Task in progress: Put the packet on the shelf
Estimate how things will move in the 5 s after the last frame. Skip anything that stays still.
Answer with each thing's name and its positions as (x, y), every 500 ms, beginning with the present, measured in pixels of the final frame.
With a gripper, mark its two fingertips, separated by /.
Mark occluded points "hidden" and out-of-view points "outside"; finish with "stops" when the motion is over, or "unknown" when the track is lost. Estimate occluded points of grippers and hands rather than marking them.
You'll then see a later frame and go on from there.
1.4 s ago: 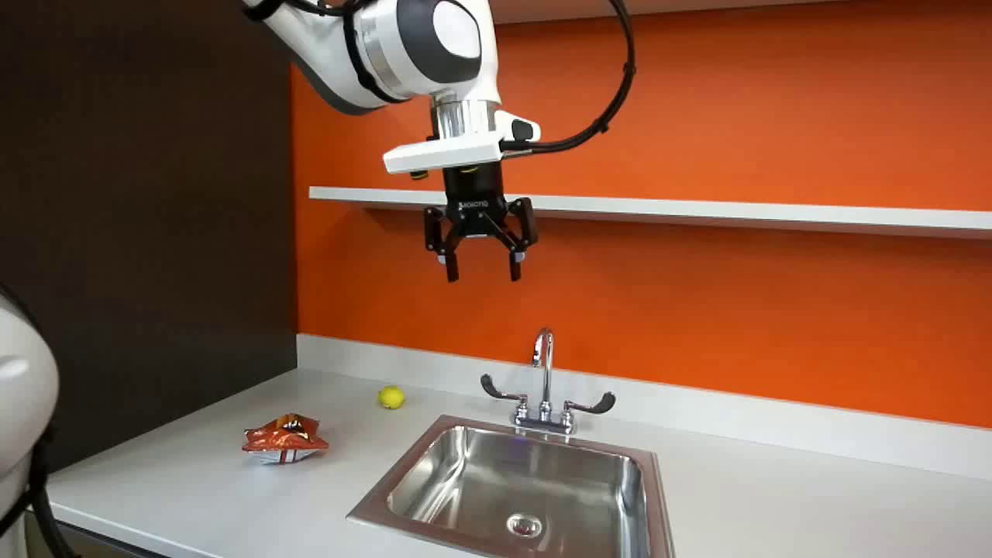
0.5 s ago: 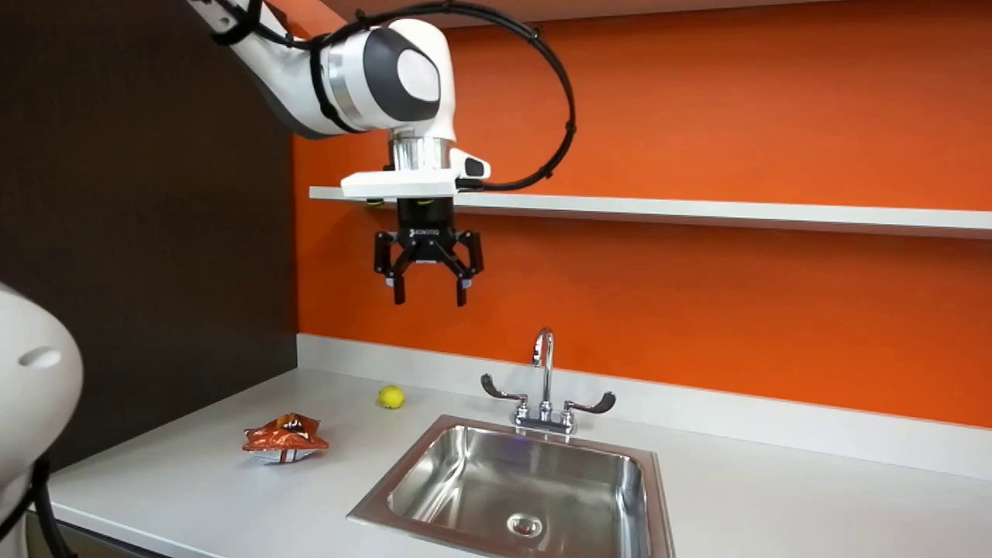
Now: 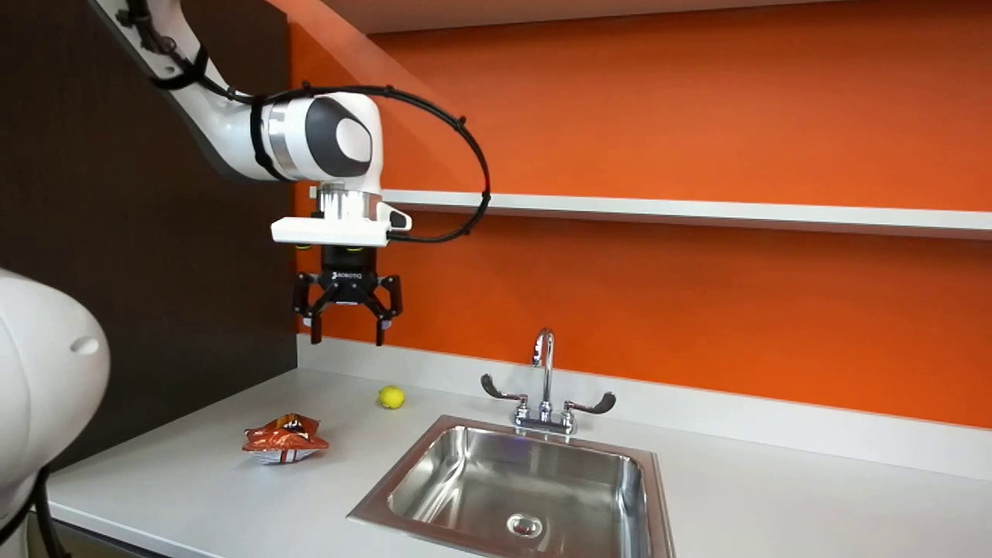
orange snack packet: (285, 439) (285, 439) (285, 439) (285, 439) (285, 439) (285, 439) (285, 439) (284, 440) (282, 441) (287, 435) (301, 421)
gripper: (380, 345)/(320, 344) (353, 374)/(294, 375) (332, 387)/(274, 389) (328, 395)/(273, 398) (325, 408)/(272, 410) (314, 414)/(262, 416) (310, 419)/(257, 421) (309, 424)/(257, 426) (303, 430)/(267, 431) (292, 433)/(287, 433) (297, 426)/(297, 426)

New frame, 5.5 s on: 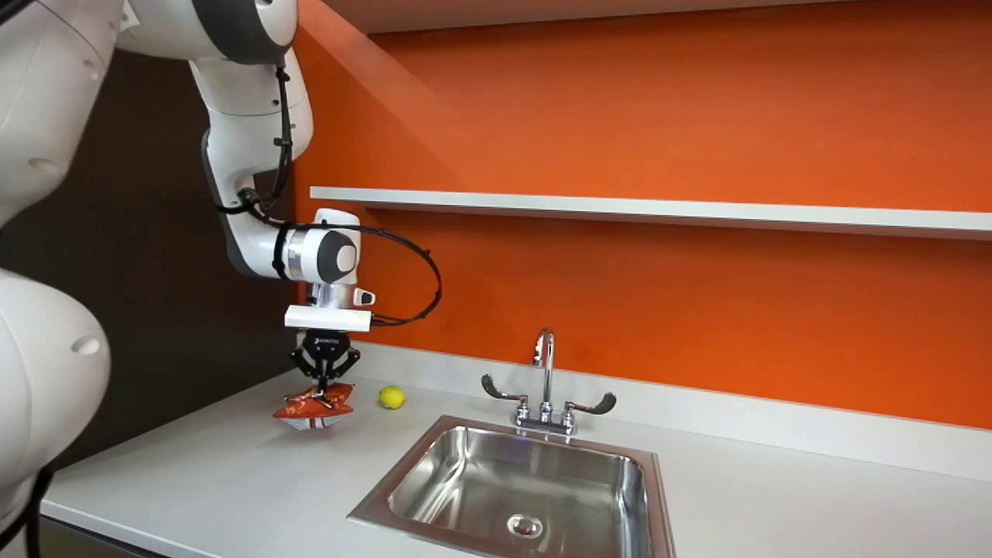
orange snack packet: (315, 408) (330, 364) (344, 319) (342, 247) (337, 192) (355, 176) (372, 161) (392, 160) (413, 165) (415, 177) (415, 178)
gripper: (323, 397)/(322, 397) (347, 366)/(347, 366) (351, 310)/(351, 310) (349, 234)/(348, 234) (338, 176)/(337, 176) (354, 150)/(354, 150) (373, 145)/(372, 145) (395, 160)/(395, 160) (411, 165)/(410, 166) (422, 159)/(403, 161) (431, 147)/(397, 152)

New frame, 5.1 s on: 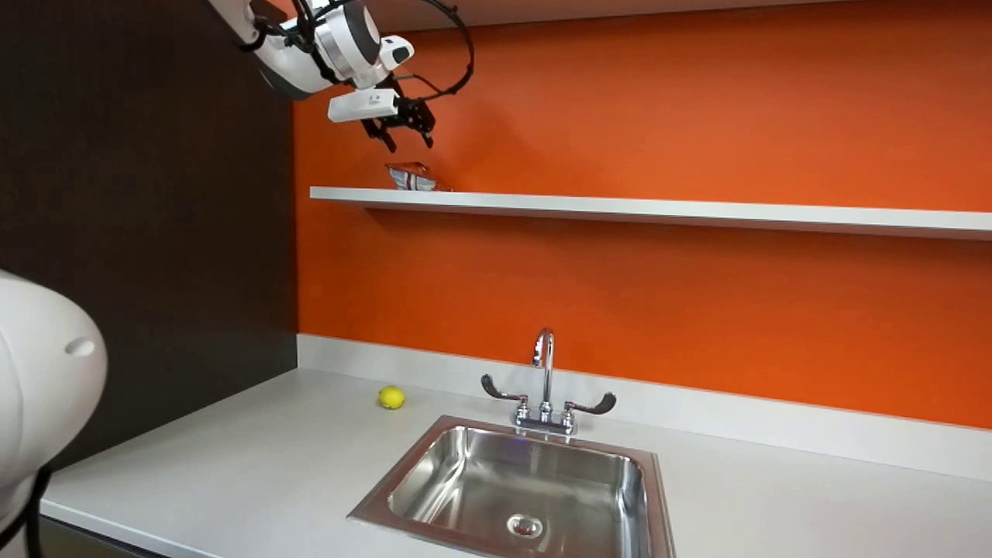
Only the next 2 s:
gripper: (431, 144)/(396, 150) (420, 132)/(384, 141) (413, 152)/(374, 166) (398, 224)/(350, 227) (389, 282)/(336, 281)

